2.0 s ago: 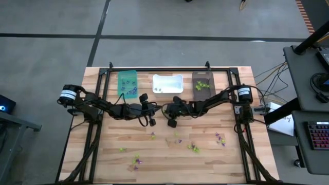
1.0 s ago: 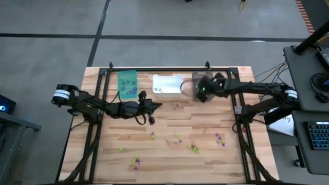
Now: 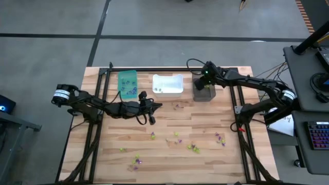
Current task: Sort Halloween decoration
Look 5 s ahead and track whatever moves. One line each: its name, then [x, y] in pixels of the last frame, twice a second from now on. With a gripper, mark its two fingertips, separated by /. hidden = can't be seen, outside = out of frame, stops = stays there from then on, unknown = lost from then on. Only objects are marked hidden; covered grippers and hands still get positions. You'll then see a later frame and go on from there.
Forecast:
robot's left gripper: [162, 104]/[162, 104] [162, 105]/[162, 105] [161, 105]/[161, 105] [152, 96]/[152, 96] stops
robot's right gripper: [200, 79]/[203, 77] [194, 88]/[195, 86] [187, 102]/[188, 100] [182, 106]/[183, 105] [177, 109]/[177, 107] [174, 111]/[174, 109] [174, 111]/[174, 107] [175, 110]/[175, 108] [174, 110]/[174, 110] [164, 102]/[164, 101] [169, 81]/[169, 80]

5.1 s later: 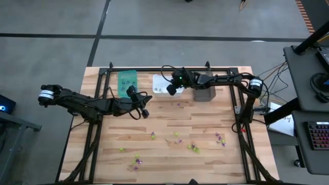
robot's left gripper: [152, 96]/[152, 96] [152, 96]/[152, 96] [152, 97]/[152, 97] [153, 98]/[153, 98] [153, 98]/[153, 98] [154, 103]/[154, 103] [160, 117]/[160, 117] [170, 127]/[170, 127] [175, 132]/[175, 132] stops
robot's right gripper: [170, 81]/[170, 81] [169, 82]/[170, 81] [166, 83]/[168, 80] [174, 112]/[174, 109] [193, 130]/[194, 127] [183, 135]/[183, 131] [184, 131]/[185, 129] [185, 136]/[186, 134] [185, 135]/[186, 133] [181, 137]/[182, 135] [178, 137]/[179, 134]

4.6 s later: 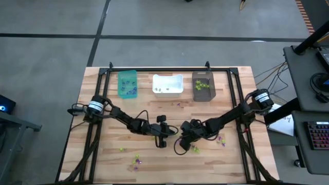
robot's left gripper: [174, 132]/[174, 132] [174, 133]/[174, 133] [174, 132]/[174, 132] [176, 133]/[176, 133] [177, 133]/[177, 133] [176, 131]/[176, 131] [176, 131]/[176, 131] [175, 130]/[175, 130] [170, 123]/[170, 123] [160, 120]/[160, 120] [170, 128]/[170, 128]
robot's right gripper: [180, 137]/[181, 135] [178, 137]/[179, 134] [179, 135]/[179, 130] [180, 137]/[180, 132] [180, 137]/[180, 132] [179, 135]/[180, 129] [179, 135]/[179, 132] [178, 134]/[178, 133] [177, 132]/[177, 132] [177, 128]/[177, 128] [183, 129]/[183, 129]

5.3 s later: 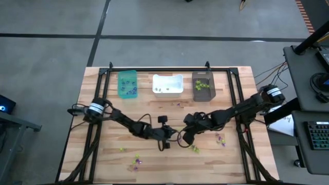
robot's left gripper: [176, 130]/[176, 130] [176, 128]/[176, 128] [175, 128]/[175, 128] [175, 128]/[175, 128] [175, 128]/[175, 128] [175, 129]/[175, 129] [171, 125]/[171, 125] [166, 120]/[166, 120] [163, 120]/[163, 120] stops
robot's right gripper: [183, 130]/[183, 130] [181, 132]/[181, 132] [178, 129]/[181, 126] [177, 130]/[180, 127] [177, 129]/[178, 128] [177, 129]/[177, 129] [177, 127]/[177, 127] [176, 118]/[176, 118] [193, 88]/[193, 88] [206, 86]/[206, 86] [205, 87]/[206, 86]

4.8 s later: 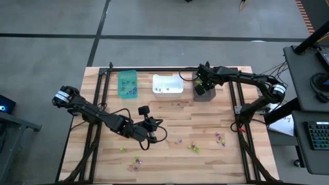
green toy spider: hidden hidden [153, 137] [153, 137] [153, 137] [153, 137] [153, 137] [153, 137] [156, 136] [161, 136] [161, 136]
robot's left gripper: [163, 120]/[163, 120] [162, 120]/[162, 120] [158, 127]/[158, 127] [152, 131]/[152, 131] [151, 134]/[151, 134] [155, 131]/[154, 133] [153, 129]/[153, 134] [152, 129]/[152, 134] [153, 130]/[153, 134] [152, 131]/[152, 131] [145, 132]/[145, 132]
robot's right gripper: [206, 86]/[206, 86] [204, 87]/[207, 85] [199, 89]/[201, 87] [191, 111]/[192, 108] [187, 124]/[187, 122] [184, 126]/[184, 124] stops

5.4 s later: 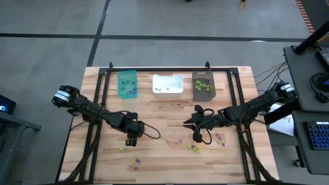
robot's left gripper: [137, 129]/[137, 133] [134, 129]/[134, 134] [136, 129]/[136, 133] [136, 130]/[136, 131] [136, 130]/[136, 130] [136, 124]/[136, 124] [130, 92]/[130, 92] [122, 83]/[122, 83] [122, 84]/[123, 84] [124, 82]/[126, 84] [143, 84]/[145, 86]
robot's right gripper: [183, 126]/[183, 124] [183, 126]/[183, 124] [183, 126]/[183, 124] [183, 126]/[183, 124] [183, 126]/[183, 124] [183, 126]/[183, 124] [183, 126]/[183, 124] [183, 126]/[183, 124] [183, 126]/[183, 124] [183, 122]/[184, 120] [182, 110]/[183, 108]

